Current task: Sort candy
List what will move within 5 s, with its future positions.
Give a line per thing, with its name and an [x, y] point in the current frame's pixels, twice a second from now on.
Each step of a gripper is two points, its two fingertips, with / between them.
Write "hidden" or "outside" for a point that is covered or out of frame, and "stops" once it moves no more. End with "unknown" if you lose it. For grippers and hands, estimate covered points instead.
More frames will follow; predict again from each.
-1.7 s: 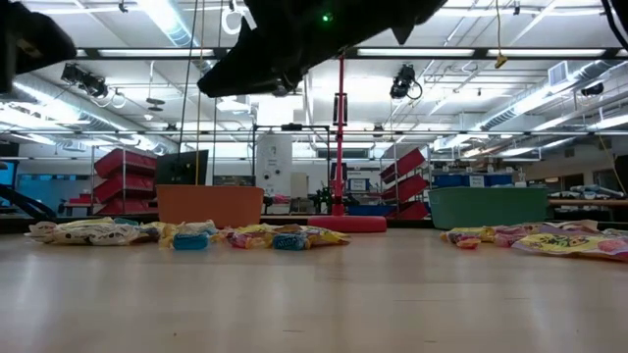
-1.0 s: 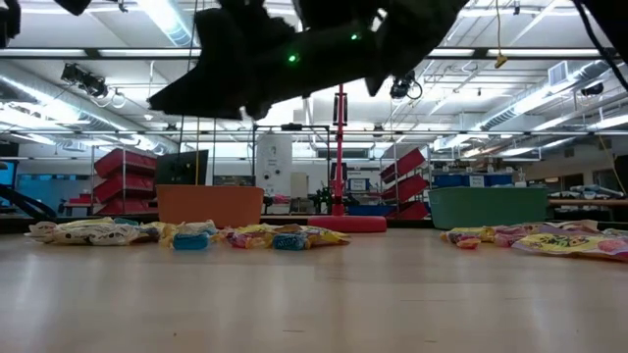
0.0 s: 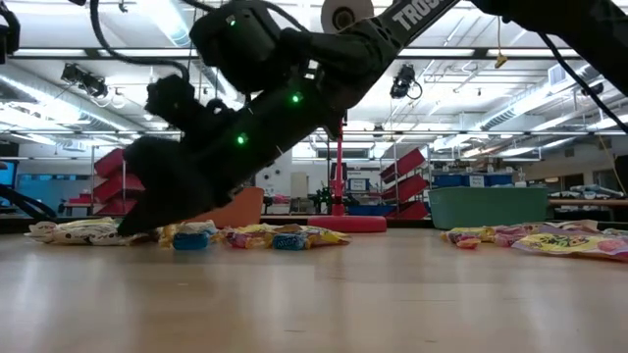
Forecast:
white wrapped candy bar: [114, 235] [112, 235] [110, 235] [112, 219] [133, 142] [154, 66] [153, 67] [148, 60] hidden hidden hidden
robot's left gripper: outside outside [142, 1]/outside [128, 24]/[124, 19] [103, 71]/[90, 65] [131, 69]/[114, 65] [140, 56]/[124, 53] [131, 55]/[123, 54] outside outside outside
robot's right gripper: [124, 229]/[141, 224] [124, 239]/[140, 234] [125, 248]/[133, 245] [146, 220]/[146, 220] [200, 156]/[200, 156] [185, 79]/[185, 79] [184, 73]/[184, 73] [184, 70]/[184, 70] [187, 66]/[188, 75] [200, 95]/[200, 107] [199, 93]/[199, 104]

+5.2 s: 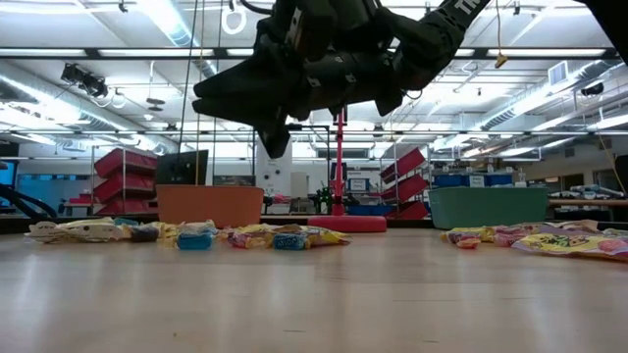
robot's left gripper: outside outside outside outside outside outside [81, 60]/[74, 61] [126, 28]/[123, 30] [134, 18]/[132, 20] [135, 18]/[133, 19] [136, 24]/[134, 25]
robot's right gripper: [198, 90]/[198, 101] [197, 94]/[198, 104] [197, 94]/[198, 104] [197, 94]/[198, 104] [197, 94]/[198, 104] [196, 115]/[199, 121] [216, 149]/[217, 147] [201, 129]/[207, 130] [195, 159]/[203, 160] [202, 184]/[211, 185] [206, 223]/[217, 223]

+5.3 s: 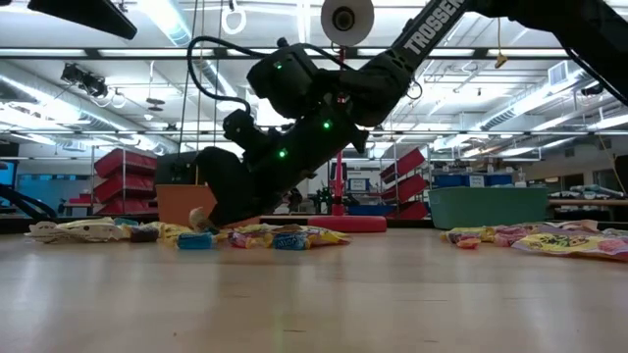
white wrapped candy bar: [204, 222] [192, 227] [192, 227] [192, 227] [185, 229] [182, 229] stops
robot's left gripper: [136, 34]/[135, 36] [131, 45]/[130, 46] [120, 39]/[117, 39] [126, 30]/[123, 30] [127, 28]/[125, 28] [128, 27]/[125, 27] [129, 24]/[126, 23] stops
robot's right gripper: [210, 226]/[212, 226] [183, 186]/[183, 186] [205, 181]/[207, 180] [202, 203]/[211, 202] [202, 224]/[213, 224] [209, 227]/[211, 227] [198, 196]/[198, 196] [194, 188]/[198, 187] [187, 183]/[196, 181] [191, 191]/[202, 191] [184, 205]/[196, 203]

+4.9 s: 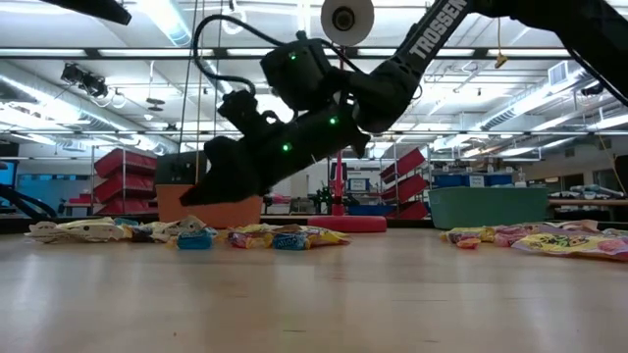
white wrapped candy bar: [179, 228] [177, 230] [176, 229] [172, 228] [182, 180] [206, 169] [233, 204] [249, 226] stops
robot's left gripper: [130, 20]/[127, 18] [130, 20]/[127, 18] [130, 19]/[127, 18] [130, 19]/[127, 17] [130, 17]/[127, 15] [134, 21]/[132, 17] [149, 38]/[150, 34] [144, 44]/[145, 43] stops
robot's right gripper: [183, 202]/[194, 199] [192, 216]/[203, 213] [192, 223]/[199, 220] [191, 231]/[192, 231] [197, 171]/[197, 171] [218, 62]/[218, 62] [229, 60]/[229, 60] [218, 176]/[218, 176] [242, 202]/[245, 202] [239, 203]/[252, 202] [247, 223]/[259, 221]

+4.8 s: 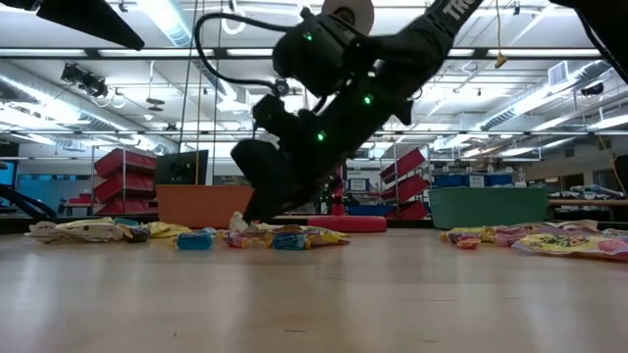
white wrapped candy bar: [248, 227] [247, 227] [247, 227] [241, 227] [235, 227] [230, 227] [237, 153] [244, 79] [251, 6] hidden hidden
robot's left gripper: [143, 46]/[143, 47] [143, 46]/[143, 47] [143, 46]/[143, 46] [143, 46]/[143, 46] [143, 46]/[143, 46] [142, 47]/[142, 47] [142, 47]/[142, 48] [146, 71]/[144, 72] [176, 5]/outside outside outside
robot's right gripper: [246, 219]/[259, 217] [240, 216]/[252, 215] [241, 217]/[253, 216] [240, 214]/[252, 212] [236, 241]/[248, 238] [235, 233]/[240, 232] [230, 190]/[234, 189] [232, 98]/[233, 98] [263, 3]/[263, 3] outside outside

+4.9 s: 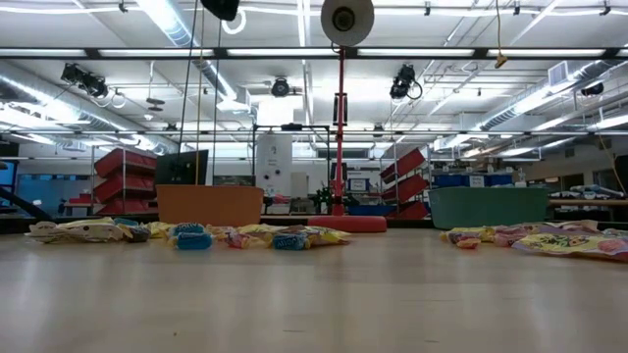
robot's left gripper: outside [285, 4]/outside outside outside outside outside outside outside outside outside outside
robot's right gripper: outside outside outside outside outside [363, 18]/[361, 15] [346, 53]/[345, 52] [328, 45]/[327, 44] [322, 41]/[321, 40] stops

